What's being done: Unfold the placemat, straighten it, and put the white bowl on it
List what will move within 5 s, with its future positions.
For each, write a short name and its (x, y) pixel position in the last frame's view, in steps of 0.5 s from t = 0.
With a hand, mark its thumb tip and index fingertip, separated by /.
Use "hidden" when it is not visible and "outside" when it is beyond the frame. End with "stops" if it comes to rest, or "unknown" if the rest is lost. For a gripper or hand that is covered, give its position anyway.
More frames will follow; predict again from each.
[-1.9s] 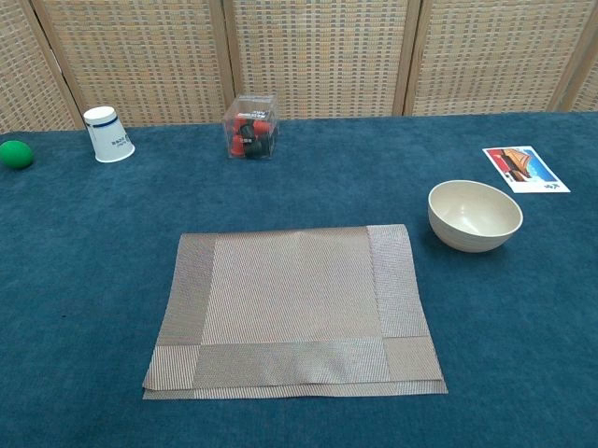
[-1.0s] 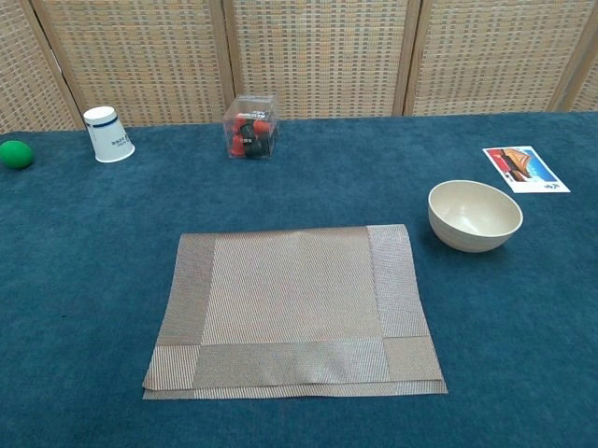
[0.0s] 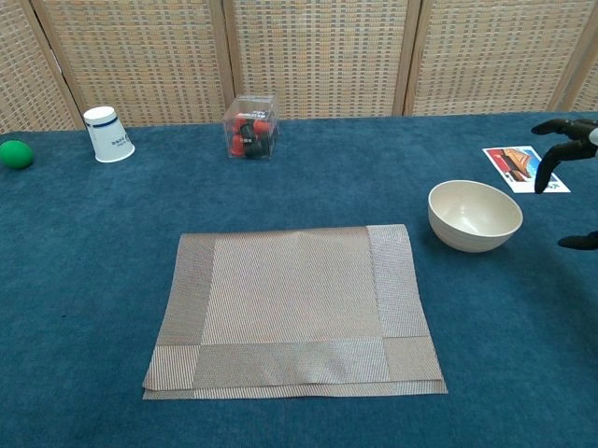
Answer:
white bowl: (475, 216) (475, 216) (475, 216) (483, 201) (503, 192) (560, 183) (596, 185) (594, 203) (592, 215) stops
right robot hand: (559, 243)/(538, 192) (525, 258)/(508, 216) (495, 259)/(485, 228) (488, 248)/(497, 233) (494, 241)/(509, 230) outside outside outside outside outside outside

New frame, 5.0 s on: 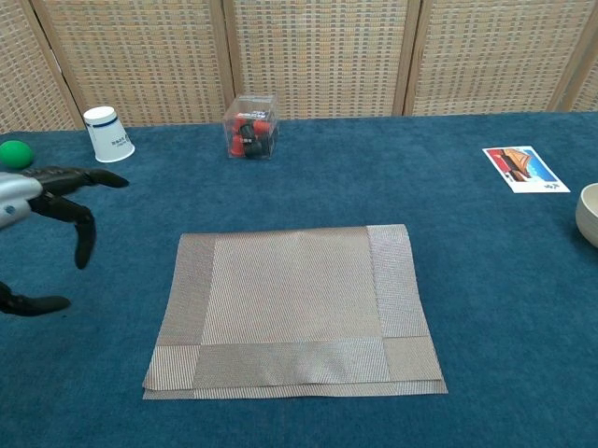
beige woven placemat: (295, 315) (295, 315) (295, 315) (295, 315) (295, 315) (295, 315) (297, 314) (297, 314) (296, 313) (291, 306) (289, 298)
left robot hand: (68, 302)/(81, 267) (130, 349)/(157, 323) (133, 380)/(153, 360) (141, 388)/(158, 372) (145, 391)/(162, 377) (145, 392)/(160, 378) (160, 378)/(168, 373) (161, 373)/(166, 371) (164, 313)/(167, 310) (183, 212)/(187, 209) (197, 142)/(201, 139)

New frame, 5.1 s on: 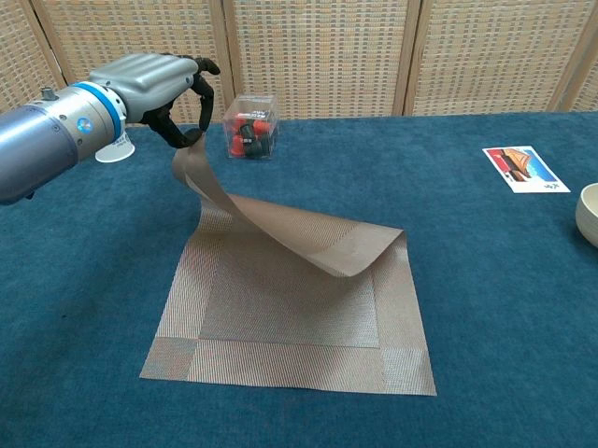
beige woven placemat: (289, 297) (288, 283) (289, 288) (295, 261) (296, 272) (294, 276) stops
left robot hand: (199, 133)/(203, 130) (192, 117)/(195, 113) (202, 121)/(206, 118) (206, 116)/(211, 111) (209, 134)/(225, 77) (199, 124)/(213, 61) (30, 147)/(43, 49) outside outside outside outside
right robot hand: outside outside outside outside outside outside outside outside outside (506, 331)/(442, 222) (468, 374)/(403, 258)

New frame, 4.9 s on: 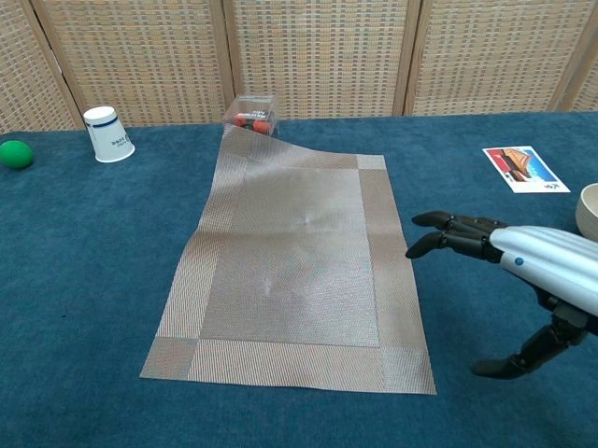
beige woven placemat: (294, 276) (294, 276) (294, 276) (294, 275) (292, 271) (290, 267) (297, 266) (311, 270) (366, 274) (421, 268) (450, 262)
right robot hand: (472, 370)/(407, 256) (452, 394)/(387, 267) (435, 400)/(375, 278) (417, 398)/(366, 279) (402, 368)/(364, 276) (386, 351)/(369, 304) (393, 334)/(389, 313) (433, 322)/(428, 300) (521, 276)/(515, 256) (579, 240)/(572, 218) (594, 200)/(584, 179)

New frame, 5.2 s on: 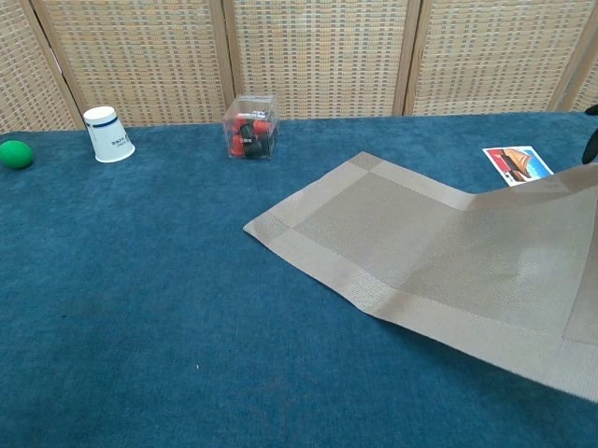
beige woven placemat: (460, 259) (458, 277) (458, 281) (458, 281) (458, 281) (458, 281) (458, 281) (459, 281) (452, 282) (434, 283) (404, 295)
left robot hand: outside outside outside (109, 197)/(142, 123) (215, 219)/(243, 167) (242, 242)/(270, 196) (250, 244)/(276, 207) (263, 233)/(280, 214) (256, 223)/(264, 214) (230, 220)/(239, 210) (196, 248)/(206, 239)

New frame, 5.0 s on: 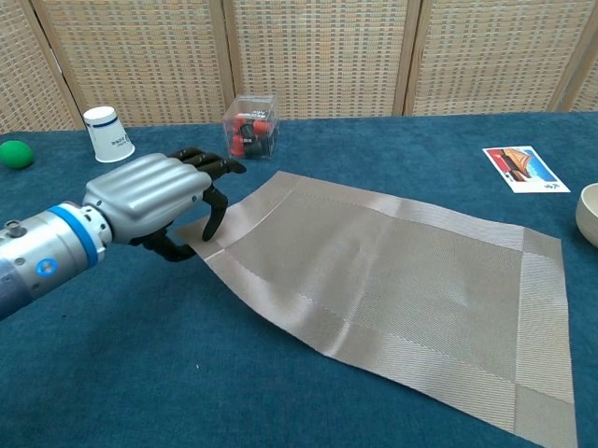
beige woven placemat: (404, 295) (377, 320) (365, 340) (360, 343) stops
left robot hand: (196, 248)/(206, 239) (171, 323)/(183, 312) (145, 375)/(164, 363) (136, 403)/(160, 390) (131, 416)/(173, 379) (107, 395)/(206, 259) (29, 276)/(76, 125) (0, 235)/(10, 85) (0, 241)/(8, 91) stops

